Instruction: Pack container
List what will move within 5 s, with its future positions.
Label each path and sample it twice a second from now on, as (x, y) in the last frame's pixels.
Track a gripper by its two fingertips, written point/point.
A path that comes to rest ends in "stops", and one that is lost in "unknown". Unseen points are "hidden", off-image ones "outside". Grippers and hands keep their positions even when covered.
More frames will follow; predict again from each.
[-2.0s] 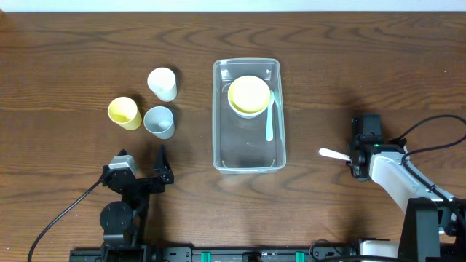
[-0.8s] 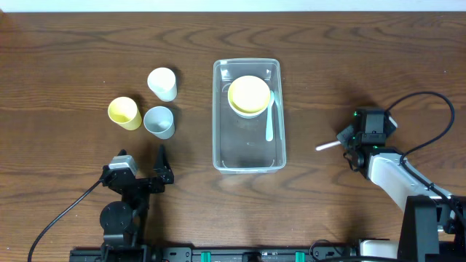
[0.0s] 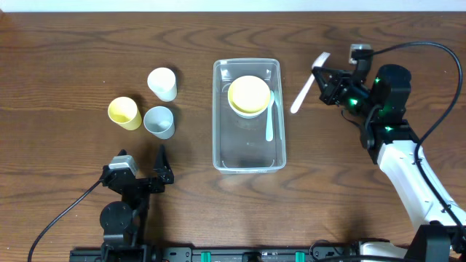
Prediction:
white plastic fork: (309, 82) (288, 87) (279, 95) (275, 99) (271, 104) (267, 108) stops
robot's left gripper: (125, 150)/(161, 147) (125, 150)/(162, 147) (125, 150)/(162, 147) (125, 150)/(162, 147) (125, 150)/(162, 147) (125, 150)/(162, 147) (133, 149)/(169, 149) (125, 142)/(166, 138) (148, 133)/(183, 128) (162, 126)/(196, 126) (156, 121)/(190, 123)
robot's right gripper: (313, 69)/(313, 69) (290, 74)/(290, 74) (280, 82)/(284, 81) (268, 80)/(289, 80) (312, 63)/(331, 74) (380, 98)/(409, 125) (383, 98)/(411, 127) stops

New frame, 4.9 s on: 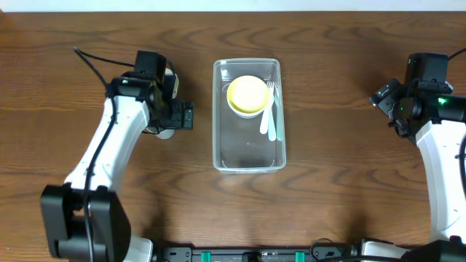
robot's left gripper: (156, 119)/(190, 120) (163, 123)/(186, 124) (169, 123)/(180, 123) (170, 125)/(173, 125) (169, 132)/(170, 132) (174, 125)/(174, 125) (225, 126)/(226, 127) (246, 128)/(247, 129) (243, 136)/(244, 136) (236, 133)/(247, 139) (227, 97)/(247, 106)

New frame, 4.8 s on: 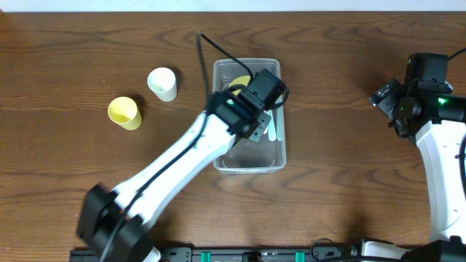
robot's left gripper: (240, 116)/(253, 123) (148, 79)/(174, 80) (115, 93)/(138, 88) (132, 113)/(151, 109) (133, 113)/(150, 109) (129, 110)/(146, 107) (132, 113)/(146, 109) (140, 113)/(140, 113) (139, 119)/(140, 119) (173, 100)/(174, 100) (234, 116)/(235, 117)

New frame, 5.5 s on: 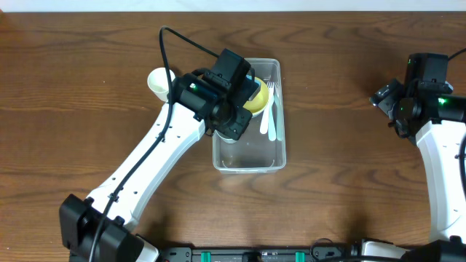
robot's left gripper: (237, 123)/(237, 123) (234, 125)/(235, 126) (229, 120)/(242, 129) (209, 103)/(224, 109) (154, 65)/(176, 66) (161, 81)/(180, 82) (166, 86)/(177, 87) (170, 94)/(170, 94) (173, 86)/(174, 86) (226, 115)/(227, 115) (232, 129)/(233, 130)

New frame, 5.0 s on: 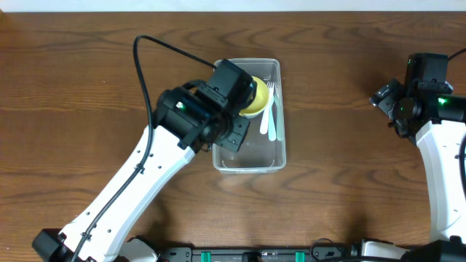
robot's left gripper: (232, 129)/(233, 130) (239, 143)/(240, 143) (242, 144)/(243, 144) (244, 141)/(245, 141) (247, 135)/(248, 136) (234, 124)/(234, 124) (236, 123)/(236, 124) (238, 125)/(239, 125) (231, 120)/(248, 131) (225, 116)/(245, 129) (138, 102)/(184, 104)

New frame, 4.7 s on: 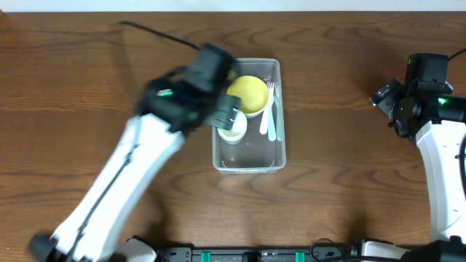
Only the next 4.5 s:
robot's left gripper: (197, 97)/(232, 110) (127, 114)/(174, 115) (127, 116)/(174, 117) (103, 123)/(153, 119) (105, 128)/(151, 128) (134, 144)/(172, 148) (142, 149)/(178, 153) stops

